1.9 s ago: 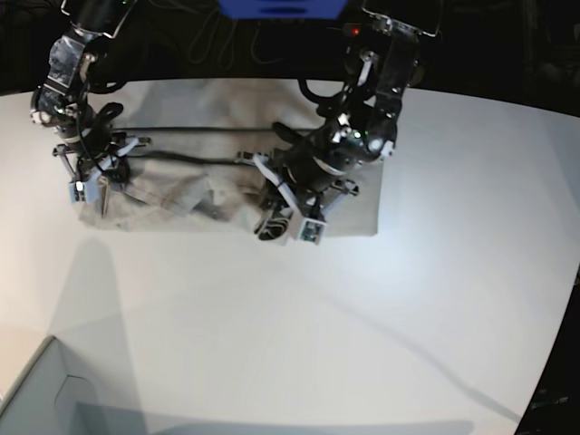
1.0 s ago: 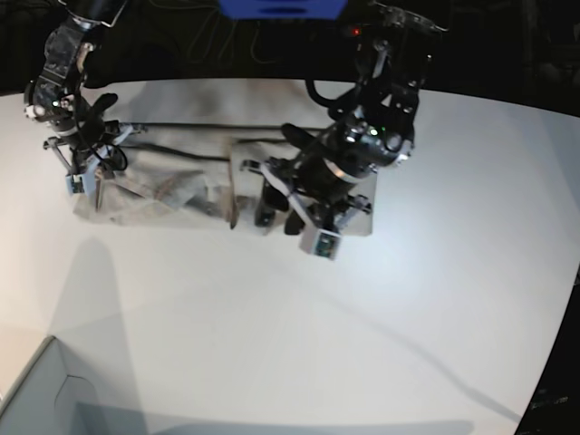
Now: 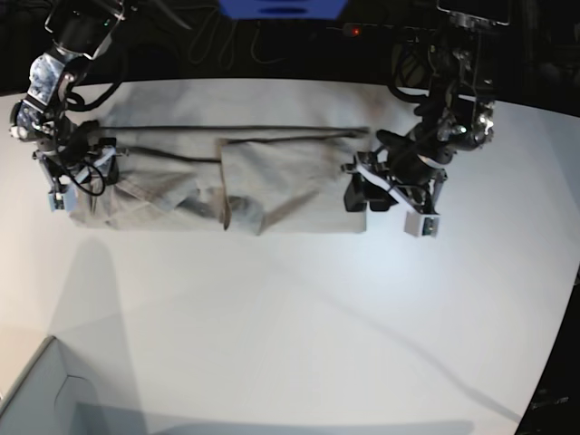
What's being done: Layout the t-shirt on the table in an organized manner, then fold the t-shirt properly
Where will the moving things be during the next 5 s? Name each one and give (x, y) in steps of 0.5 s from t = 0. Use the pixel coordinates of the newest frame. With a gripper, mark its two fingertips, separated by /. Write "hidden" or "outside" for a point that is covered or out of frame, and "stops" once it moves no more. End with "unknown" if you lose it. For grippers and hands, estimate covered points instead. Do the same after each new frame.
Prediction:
grey t-shirt: (221, 179) (220, 178) (218, 177) (258, 180) (280, 179) (290, 176) (295, 172) (299, 170) (299, 171) (298, 173) (300, 177)
robot's left gripper: (373, 205)/(352, 205) (431, 194)/(413, 198) (409, 185)/(391, 190) (381, 184)/(364, 187) (381, 183)/(363, 186) (383, 183)/(365, 186) (426, 171)/(409, 176) (473, 157)/(459, 165) (471, 158)/(456, 164) (414, 185)/(389, 188) (389, 208)/(367, 214)
robot's right gripper: (115, 176)/(92, 175) (105, 173)/(101, 173) (101, 193)/(96, 194) (224, 179)/(219, 182) (309, 186)/(305, 191) (334, 171)/(324, 184) (275, 200)/(248, 222) (281, 220)/(272, 227) (276, 234)/(269, 239) (259, 254)/(251, 261) (213, 258)/(198, 267)

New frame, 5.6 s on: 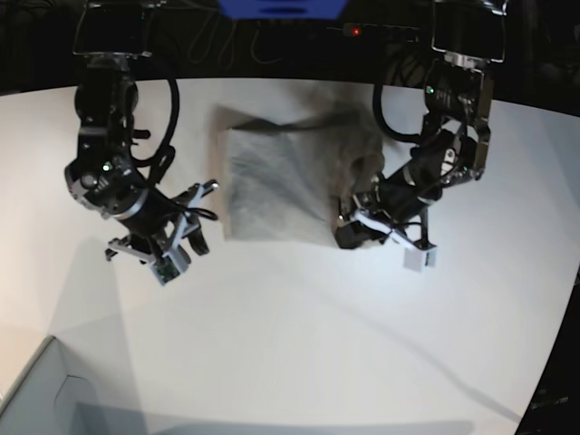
grey t-shirt: (302, 182) (304, 181) (305, 179) (305, 179) (288, 179) (287, 179) (285, 179) (269, 192) (216, 177) (207, 168) (201, 160)
robot's left gripper: (346, 240)/(345, 240) (357, 220)/(340, 227) (386, 213)/(343, 224) (394, 204)/(350, 214) (373, 193)/(331, 208) (369, 199)/(328, 213) (365, 184)/(323, 196) (305, 204)/(297, 202) (234, 233)/(231, 226) (211, 241)/(211, 232) (191, 220)/(194, 207)
robot's right gripper: (204, 249)/(189, 258) (205, 248)/(190, 256) (208, 238)/(193, 247) (260, 191)/(248, 202) (223, 192)/(210, 200) (210, 230)/(195, 239) (209, 224)/(194, 234) (174, 229)/(159, 236) (80, 217)/(65, 218) (53, 186)/(38, 186) (46, 189)/(31, 190)

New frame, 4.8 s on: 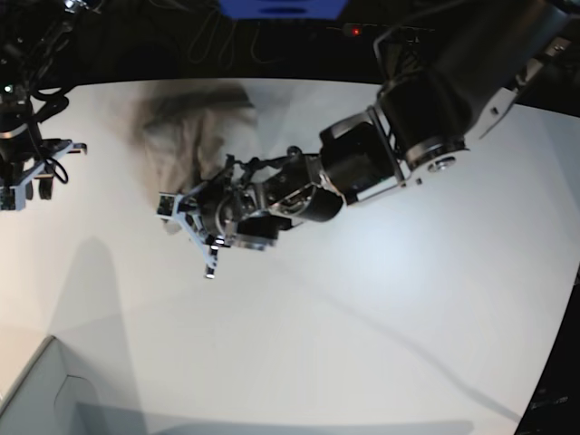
grey t-shirt: (201, 163) (201, 168) (200, 183) stops
robot's left gripper: (204, 221)/(206, 211) (183, 231)/(189, 202) (176, 270)/(176, 239) (192, 275)/(191, 229) (190, 330)/(171, 281) (378, 309)/(332, 283) (475, 216)/(428, 204) (482, 173)/(436, 163) (455, 102)/(454, 101) (457, 66)/(457, 66) (431, 30)/(431, 30)
robot's right gripper: (48, 194)/(33, 194) (50, 182)/(35, 182) (50, 184)/(35, 184) (50, 183)/(35, 184) (62, 181)/(47, 181) (142, 229)/(141, 229) (167, 252)/(165, 253) (156, 254)/(154, 254) (98, 180)/(97, 180) (125, 170)/(123, 170) (170, 145)/(168, 145)

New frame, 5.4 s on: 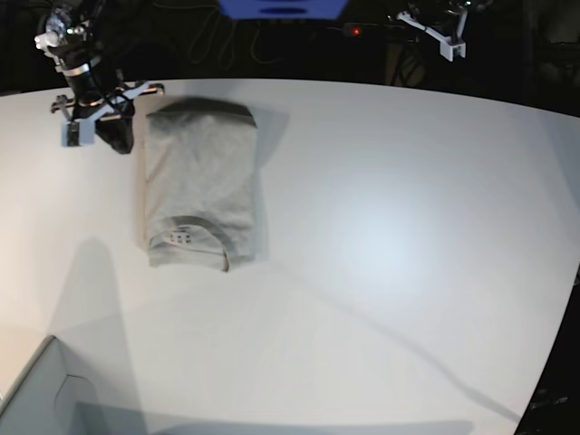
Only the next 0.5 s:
robot's left gripper: (413, 26)/(413, 26) (377, 35)/(377, 35)
robot's right gripper: (129, 150)/(128, 150) (58, 53)/(56, 53)

